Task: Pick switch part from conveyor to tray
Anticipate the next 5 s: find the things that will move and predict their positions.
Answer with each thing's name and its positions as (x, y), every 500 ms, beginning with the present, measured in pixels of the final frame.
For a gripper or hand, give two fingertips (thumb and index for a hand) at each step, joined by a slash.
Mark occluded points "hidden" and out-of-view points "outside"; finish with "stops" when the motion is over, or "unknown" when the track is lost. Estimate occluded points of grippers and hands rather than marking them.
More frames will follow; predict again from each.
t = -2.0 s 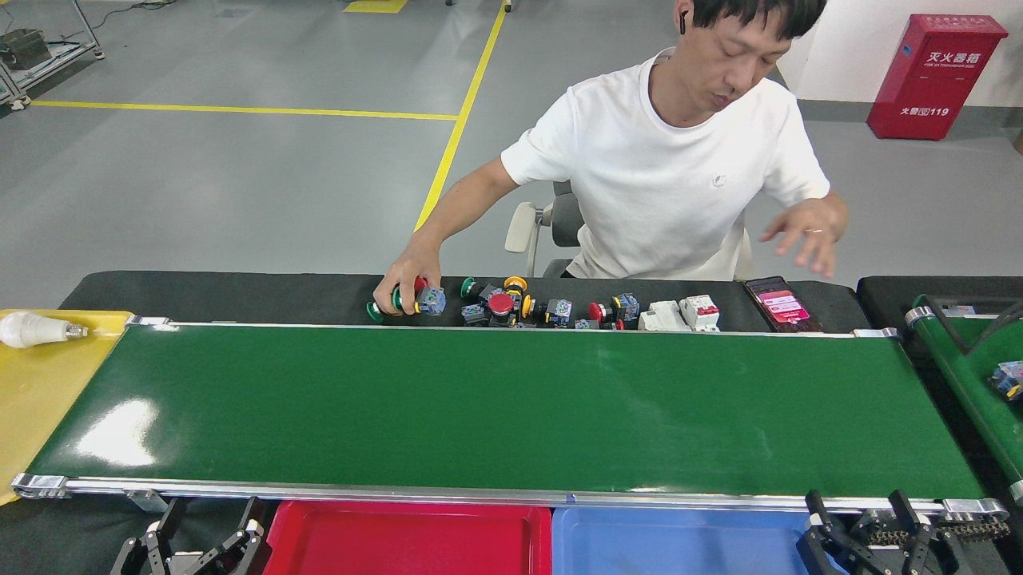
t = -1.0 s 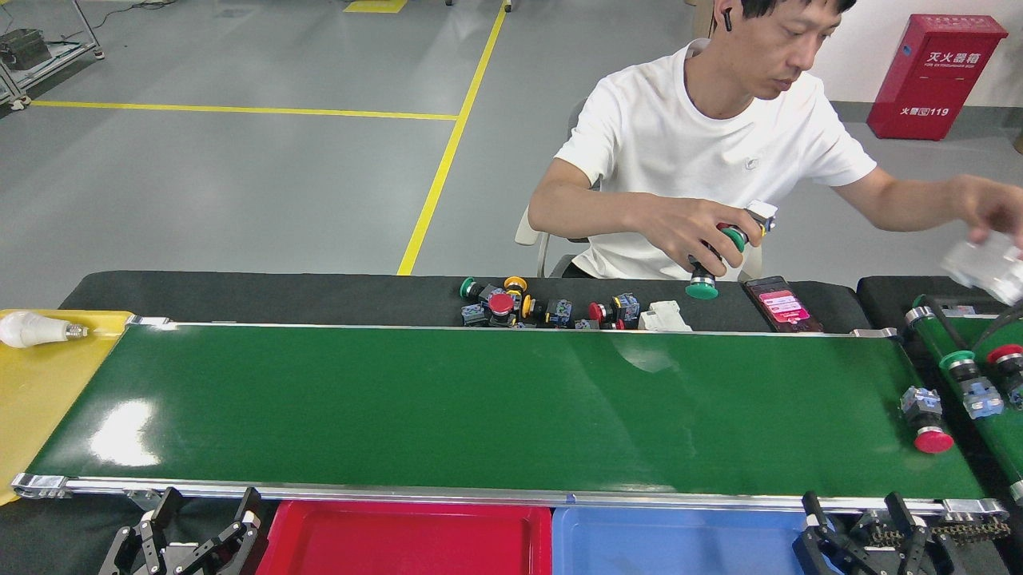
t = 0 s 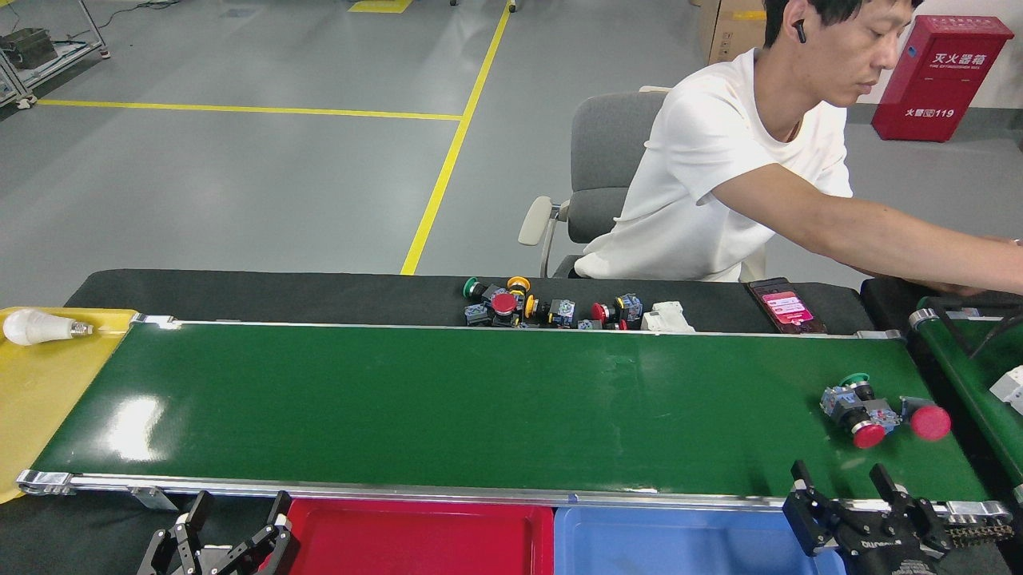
red push-button switch: (871, 422) (838, 422) (805, 411) (775, 406) (737, 411) (636, 501) (492, 572) stops
green push-button switch: (846, 396) (811, 395) (776, 388) (751, 384) (711, 388) (622, 463) hidden hidden hidden hidden hidden
red push-button switch: (924, 417) (883, 429) (860, 411) (835, 397) (799, 395) (761, 396) (728, 398) (690, 396) (653, 393) (623, 393) (589, 391)
white circuit breaker: (1013, 390) (995, 397) (925, 416) (893, 415) (854, 413) (815, 413) (779, 415) (741, 410) (701, 410) (671, 410) (643, 407)
green push-button switch: hidden hidden hidden (1013, 396) (974, 395) (892, 397) (861, 401) (823, 398) (786, 396) (755, 396) (722, 395)
green push-button switch with yellow band: hidden hidden hidden hidden hidden (1004, 409) (959, 417) (895, 404) (856, 403) (827, 404) (792, 403)
red push-button switch: hidden hidden hidden (1012, 352) (1003, 359) (999, 366) (994, 385) (941, 423) (902, 424) (872, 426) (835, 425)
yellow push-button switch: (550, 311) (553, 311) (553, 311) (556, 310) (579, 292) (628, 209) hidden hidden (1009, 397) (966, 409) (889, 409)
red mushroom-head switch: (504, 308) (507, 308) (507, 308) (509, 308) (528, 300) (542, 301) (550, 305) (550, 304) (589, 305) (1011, 374) (1006, 402)
red push-button switch: (617, 308) (620, 308) (620, 308) (620, 309) (624, 301) (675, 241) hidden hidden (1014, 360) (1015, 353) (998, 367)
red push-button switch: (601, 324) (604, 324) (604, 324) (593, 323) (549, 316) (539, 318) (559, 319) (566, 319) (552, 315) (482, 299) (542, 307)
green push-button switch: (483, 292) (486, 292) (486, 292) (485, 292) (489, 293) (501, 300) (512, 305) (515, 304) (524, 299) (569, 321) (572, 318)
red push-button switch: (483, 315) (486, 315) (486, 315) (486, 315) (486, 315) (485, 315) (493, 315) (497, 315) (504, 316) (507, 314) (511, 307)
green push-button switch with yellow band: hidden hidden hidden hidden (511, 313) (513, 313) (520, 311) (525, 309) (525, 299) (449, 281) (492, 297)
yellow push-button switch: (518, 292) (521, 292) (521, 292) (522, 292) (524, 289) (527, 292) (533, 300) (540, 299) (541, 291) (470, 278) (514, 289)
hand on the left: outside (903, 281)/(938, 284) (610, 270)/(586, 289) (564, 291)/(540, 302) (549, 271)/(530, 280) (554, 289)/(518, 311) (563, 299)/(532, 324) (567, 301)/(546, 322) (561, 282)/(542, 307) (492, 280)/(463, 296) (535, 289)/(528, 313)
hand on the right: outside (953, 281)/(993, 265) (701, 265)/(701, 287) (593, 301)/(582, 316) (577, 281)/(561, 294) (643, 214)/(619, 209) outside (871, 305)/(905, 318) (580, 295)/(564, 310) (572, 296)/(559, 315) (569, 299)/(555, 315)
robot's left gripper: (216, 497)/(288, 499) (213, 489)/(285, 489) (218, 488)/(290, 489) (223, 483)/(295, 484) (223, 480)/(295, 481) (221, 480)/(293, 481) (223, 480)/(295, 482) (223, 483)/(295, 485) (223, 484)/(295, 485) (223, 481)/(295, 483) (250, 480)/(320, 487)
robot's right gripper: (876, 472)/(802, 469) (855, 434)/(786, 424) (830, 415)/(764, 406) (805, 397)/(742, 391) (741, 384)/(723, 384) (634, 479)/(614, 500) (537, 532)/outside (729, 433)/(668, 452) (854, 504)/(782, 504) (704, 419)/(646, 426) (648, 412)/(642, 413)

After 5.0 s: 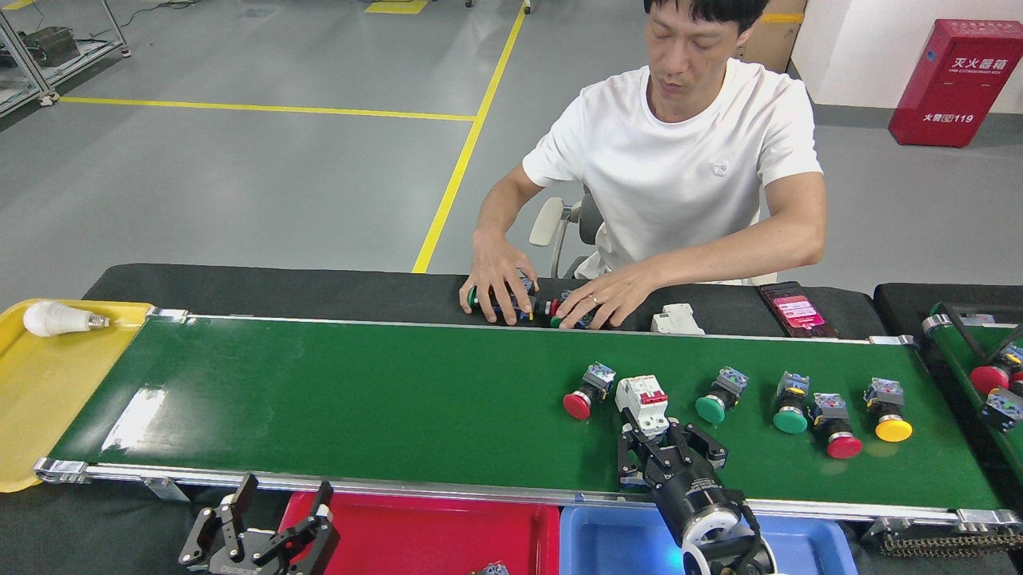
red push-button switch: (588, 391) (540, 388) (495, 388) (469, 384) (455, 382) (369, 496) (385, 542) (385, 543) (385, 543) (378, 544) (372, 546)
white circuit breaker: (643, 407) (649, 512) (738, 571) hidden hidden hidden hidden hidden hidden hidden hidden
green push-button switch: (721, 395) (671, 388) (623, 387) (589, 385) (555, 385) (529, 385) (501, 385) (467, 383) (431, 383) (398, 380) (367, 376)
green push-button switch with yellow band: (791, 402) (739, 395) (691, 390) (657, 390) (622, 388) (595, 391) (567, 391) (531, 389) (495, 388) (455, 387) (423, 380)
red push-button switch: (834, 425) (781, 416) (732, 411) (697, 409) (661, 409) (633, 412) (616, 407) (557, 442) (438, 547) (410, 565) (404, 565)
yellow push-button switch: (887, 409) (834, 400) (784, 393) (750, 392) (715, 392) (689, 396) (666, 383) (631, 381) (594, 380) (549, 379) (506, 379)
red mushroom-head switch: (1005, 402) (922, 402) (866, 395) (831, 395) (795, 395) (769, 401) (741, 402) (703, 402) (663, 401) (615, 397) (570, 395)
red push-button switch: (997, 367) (964, 363) (893, 403) (858, 404) (822, 404) (798, 407) (770, 409) (732, 407) (695, 404) (648, 399) (604, 396)
red push-button switch: (543, 307) (583, 314) (698, 241) (916, 360) (871, 381) (839, 390) (813, 393) (777, 391) (740, 390) (693, 386) (649, 382)
green push-button switch: (572, 318) (584, 318) (712, 251) (951, 347) (974, 367) (902, 410) (877, 415) (839, 413) (801, 412) (752, 406) (708, 403)
red push-button switch: (511, 307) (531, 301) (675, 239) (931, 323) (988, 344) (991, 366) (975, 374) (884, 380) (819, 379) (767, 373) (724, 370)
white circuit breaker: (676, 321) (662, 318) (649, 315) (649, 315) (650, 315) (663, 316) (892, 280) hidden (991, 398) (892, 405) (816, 407)
green push-button switch with yellow band: (492, 297) (501, 299) (483, 300) (494, 298) (577, 313) (615, 315) (617, 306) (667, 281) hidden (996, 371) (967, 368)
yellow push-button switch: (515, 289) (525, 292) (506, 295) (512, 293) (588, 310) (631, 304) (634, 298) (676, 268) hidden (1015, 359) (996, 359)
hand on the left: (535, 289)/(529, 313) (523, 295)/(514, 315) (518, 286)/(505, 312) (524, 283)/(504, 306) (602, 303)/(579, 324) (633, 303)/(631, 326) (634, 288)/(628, 319) (754, 278)/(760, 312) (974, 340)/(985, 356) (809, 301)/(811, 321) (759, 292)/(759, 312)
hand on the right: (569, 299)/(555, 315) (569, 296)/(559, 312) (691, 233)/(697, 254) (925, 310)/(956, 317) (665, 283)/(668, 308) (659, 299)/(667, 315) (871, 249)/(897, 268) outside outside outside outside
robot's left gripper: (253, 480)/(322, 487) (385, 408)/(445, 439) (448, 388)/(502, 419) (467, 364)/(504, 383) (472, 368)/(475, 369) (382, 484)/(389, 489) (329, 506)/(386, 551) (197, 519)/(268, 521) (286, 446)/(352, 462) (363, 388)/(422, 405) (366, 364)/(391, 370)
robot's right gripper: (648, 412)/(641, 413) (652, 500)/(639, 511) (787, 567)/outside (790, 457)/(739, 477) (799, 458)/(738, 460) (689, 422)/(630, 426) (631, 410)/(620, 411) (591, 424)/(588, 425) (520, 508)/(470, 561) (678, 428)/(621, 443) (769, 466)/(703, 469)

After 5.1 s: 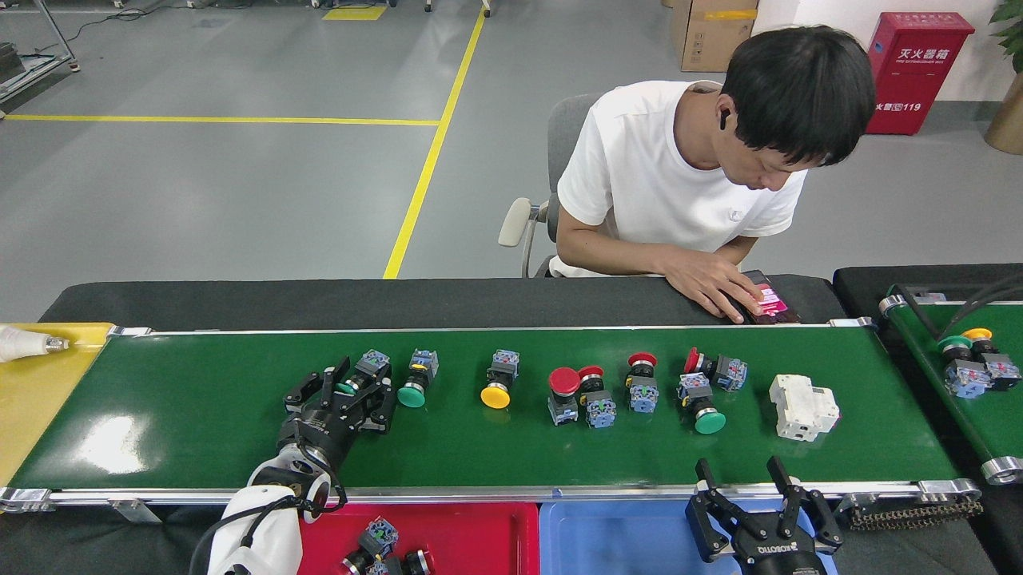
red push-button switch: (371, 546) (378, 543) (385, 543) (385, 543) (381, 543) (369, 544) (363, 545) (375, 542) (386, 538) stops
green push-button switch: (361, 375) (381, 415) (376, 532) (345, 536) (330, 542) (321, 545) (316, 548) (326, 543) (336, 539) stops
green push-button switch with yellow band: (417, 379) (411, 377) (388, 375) (354, 375) (313, 371) (262, 369) (237, 367) (300, 407) (401, 500) (429, 529) (433, 529)
red push-button switch: (403, 565) (410, 564) (419, 562) (418, 563) (408, 563) (387, 562) (382, 563) (393, 560) (404, 561) (409, 565) (407, 570)
yellow push-button switch: (499, 379) (476, 377) (452, 375) (419, 375) (381, 375) (335, 380) (301, 383) (305, 378) (311, 374) (285, 370) (248, 369)
red mushroom-head switch: (563, 395) (537, 396) (509, 395) (474, 395) (433, 395) (384, 396) (342, 398) (338, 393) (343, 387) (311, 383) (274, 382)
red push-button switch: (596, 396) (570, 398) (544, 398) (511, 397) (471, 396) (423, 398) (382, 400) (373, 393) (370, 385) (342, 383) (306, 382)
red push-button switch: (641, 382) (618, 385) (592, 384) (559, 384) (520, 383) (473, 383) (433, 384) (416, 380) (402, 376) (377, 373) (340, 372)
green push-button switch: (700, 402) (676, 406) (651, 406) (583, 441) (489, 529) (488, 545) (481, 531) (491, 530) (504, 529) stops
red push-button switch: (716, 369) (693, 372) (671, 375) (637, 375) (597, 373) (550, 371) (510, 371) (492, 369) (474, 366) (449, 364) (413, 364)
white circuit breaker: (804, 407) (780, 412) (755, 417) (719, 417) (678, 415) (629, 411) (586, 409) (563, 409) (541, 408) (514, 407) (473, 407)
green push-button switch with yellow band: (961, 367) (906, 390) (880, 398) (846, 399) (804, 395) (753, 388) (711, 384) (691, 388) (673, 390) (647, 394) (595, 425)
yellow push-button switch: (991, 359) (982, 369) (942, 389) (887, 391) (849, 389) (795, 381) (752, 377) (733, 382) (714, 386) (686, 390) (632, 415)
hand on the left: (759, 292)/(759, 313) (767, 283)/(774, 295) (771, 290)/(774, 309) (773, 290)/(778, 310) (770, 284)/(778, 303) (751, 278)/(759, 297) (747, 276)/(754, 294) (777, 283)/(784, 305) (784, 291)/(793, 318) (789, 300)/(794, 323) (788, 294)/(799, 310)
robot's left gripper: (369, 364)/(375, 366) (390, 400)/(395, 402) (365, 512)/(409, 543) (230, 502)/(300, 515) (238, 433)/(303, 437) (233, 373)/(294, 369) (246, 363)/(250, 362) (301, 393)/(306, 394) (422, 502)/(434, 512) (342, 485)/(406, 517) (235, 455)/(301, 461)
robot's right gripper: (772, 463)/(704, 466) (740, 418)/(676, 418) (655, 405)/(645, 406) (617, 430)/(607, 432) (507, 499)/(447, 550) (679, 430)/(614, 446) (779, 467)/(709, 470) (780, 417)/(712, 414) (732, 403)/(666, 403) (668, 394)/(651, 396) (619, 432)/(599, 440)

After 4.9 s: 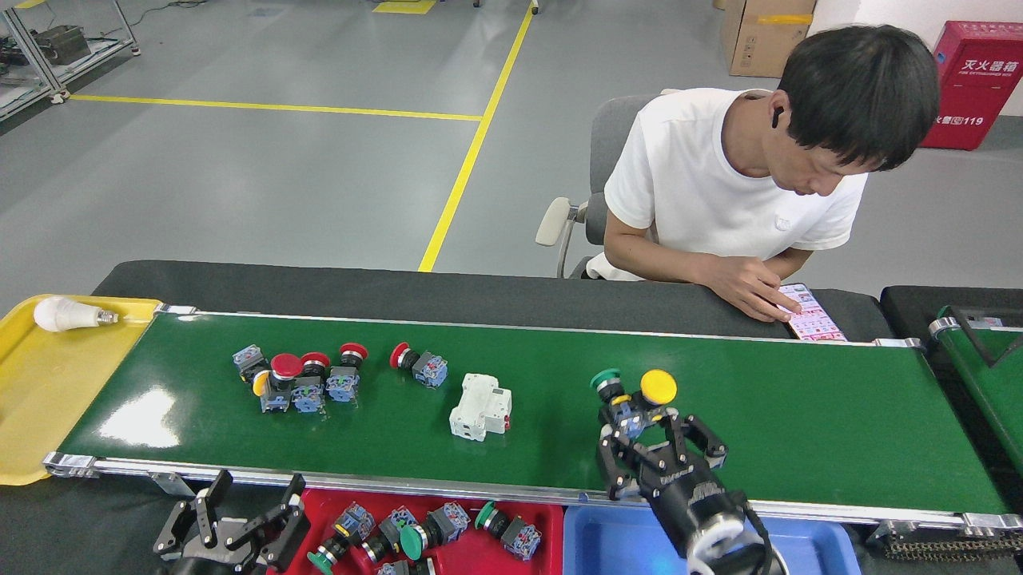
yellow push-button switch: (254, 369) (215, 369) (187, 372) (154, 386) (116, 389) (80, 395) (56, 396) (48, 395) (26, 398) (5, 406) (6, 408)
red mushroom-head switch: (280, 382) (239, 382) (217, 394) (220, 448) (246, 551) (244, 569) stops
red push-button switch: (312, 382) (273, 382) (245, 385) (214, 388) (180, 388) (148, 388) (116, 387) (79, 394) (56, 410) (42, 415) (42, 415)
red push-button switch: (345, 372) (306, 372) (283, 371) (255, 371) (217, 372) (185, 371) (154, 369) (121, 369) (83, 379) (68, 388) (65, 389)
green push-button switch: (508, 530) (505, 532) (486, 545) (478, 552) stops
red push-button switch: (419, 364) (378, 363) (350, 363) (319, 363) (282, 364) (252, 363) (220, 361) (187, 361) (153, 361) (119, 362) (91, 366)
white circuit breaker: (480, 407) (437, 406) (407, 405) (374, 405) (335, 406) (301, 404) (267, 403) (232, 402) (213, 400) (265, 408) (471, 490)
green push-button switch with yellow band: (617, 404) (469, 546) (494, 526) stops
yellow push-button switch: (652, 398) (513, 518) (502, 524) (497, 528) stops
hand on the left: (786, 294)/(801, 310) (796, 294)/(791, 308) (780, 291)/(788, 309) (781, 297)/(788, 316) (799, 317)/(791, 332) (795, 320)/(788, 334) (787, 318)/(782, 334) (782, 317)/(778, 333) (780, 315)/(777, 332) (782, 308)/(782, 328) (782, 292)/(792, 315)
robot's left gripper: (235, 472)/(302, 478) (206, 380)/(270, 378) (235, 366)/(236, 366) (252, 407)/(253, 407) (399, 490)/(400, 491) (387, 476)/(451, 514) (196, 471)/(268, 478) (189, 425)/(256, 426) (198, 389)/(244, 389) (249, 384)/(255, 385) (485, 480)/(490, 486)
robot's right gripper: (636, 406)/(617, 411) (524, 477)/(470, 530) (614, 431)/(556, 466) (860, 401)/(784, 398) (888, 475)/(815, 477) (891, 486)/(818, 487) stops

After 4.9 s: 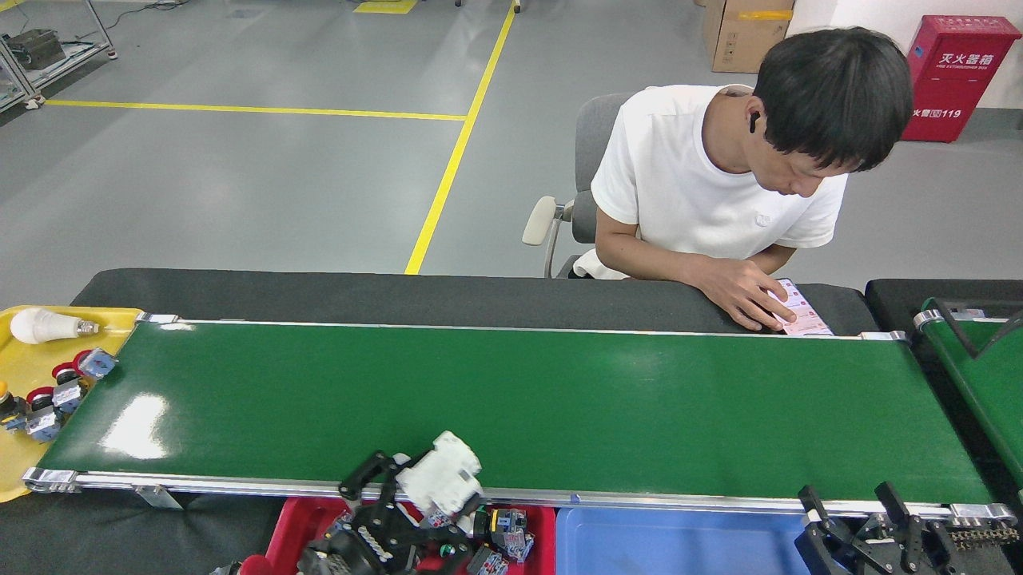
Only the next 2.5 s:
red push-button switch: (379, 541) (372, 543) (369, 545) (363, 547) (354, 553) (332, 565)
green push-button switch: (332, 543) (326, 545) (323, 547) (317, 550) (306, 556) (285, 567)
green push-button switch with yellow band: (424, 537) (417, 538) (414, 540) (409, 543) (397, 546) (379, 554)
red push-button switch: (43, 414) (32, 422) (26, 425) (13, 435) (6, 432) hidden
red push-button switch: (67, 388) (56, 395) (50, 398) (36, 406) (22, 413) hidden
green push-button switch: (476, 554) (471, 556) (468, 558) (463, 559) (452, 560) (435, 567)
red push-button switch: (93, 364) (81, 374) (76, 376) (63, 382) (38, 395) (9, 410)
white circuit breaker: (440, 476) (652, 573) hidden hidden hidden hidden
green push-button switch with yellow band: (502, 522) (497, 524) (494, 524) (488, 525) (476, 527) (456, 531)
yellow push-button switch: (496, 532) (491, 533) (488, 533) (481, 535) (469, 538) (450, 544)
hand on the left: (785, 294)/(793, 316) (765, 284)/(785, 310) (761, 289)/(775, 314) (751, 291)/(761, 314) (689, 274)/(694, 294) (565, 290)/(568, 305)
robot's left gripper: (450, 463)/(455, 468) outside (626, 558)/outside (318, 446)/(377, 480) (133, 524)/(211, 526) (88, 550)/(167, 539)
robot's right gripper: (884, 489)/(812, 490) (887, 489)/(815, 490) (888, 478)/(815, 479) (882, 471)/(809, 471) (804, 437)/(732, 443) (797, 441)/(726, 448)

